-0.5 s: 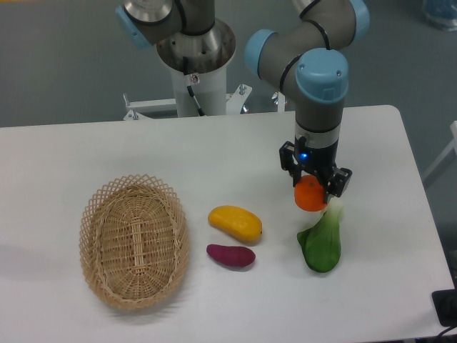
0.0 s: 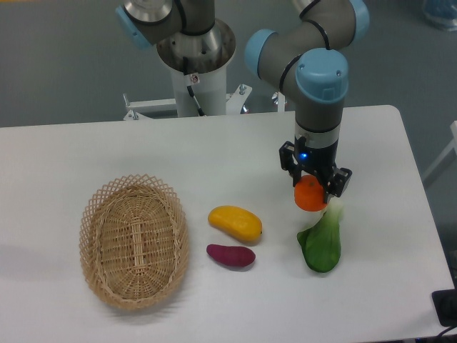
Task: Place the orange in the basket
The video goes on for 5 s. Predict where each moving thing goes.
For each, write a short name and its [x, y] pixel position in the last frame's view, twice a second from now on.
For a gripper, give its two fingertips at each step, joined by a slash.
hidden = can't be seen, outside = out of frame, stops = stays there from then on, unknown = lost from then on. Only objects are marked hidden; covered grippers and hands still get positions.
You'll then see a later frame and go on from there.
orange: [311, 194] [302, 198] [293, 202] [264, 215] [232, 229] [188, 237] [148, 238] [125, 227] [120, 221] stops
gripper: [321, 198]/[302, 188] [318, 200]/[299, 190] [304, 206]/[285, 197] [273, 218]/[254, 209] [241, 234]/[222, 224] [201, 241]/[182, 231] [159, 243]/[141, 231] [133, 236]/[117, 222] [132, 224]/[108, 202] [145, 229]/[117, 205] [225, 232]/[191, 211]

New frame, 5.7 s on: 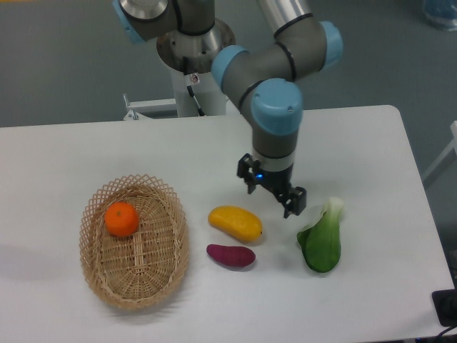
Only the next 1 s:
gripper: [287, 214]/[254, 191] [315, 205]/[285, 179] [326, 204]/[298, 177]

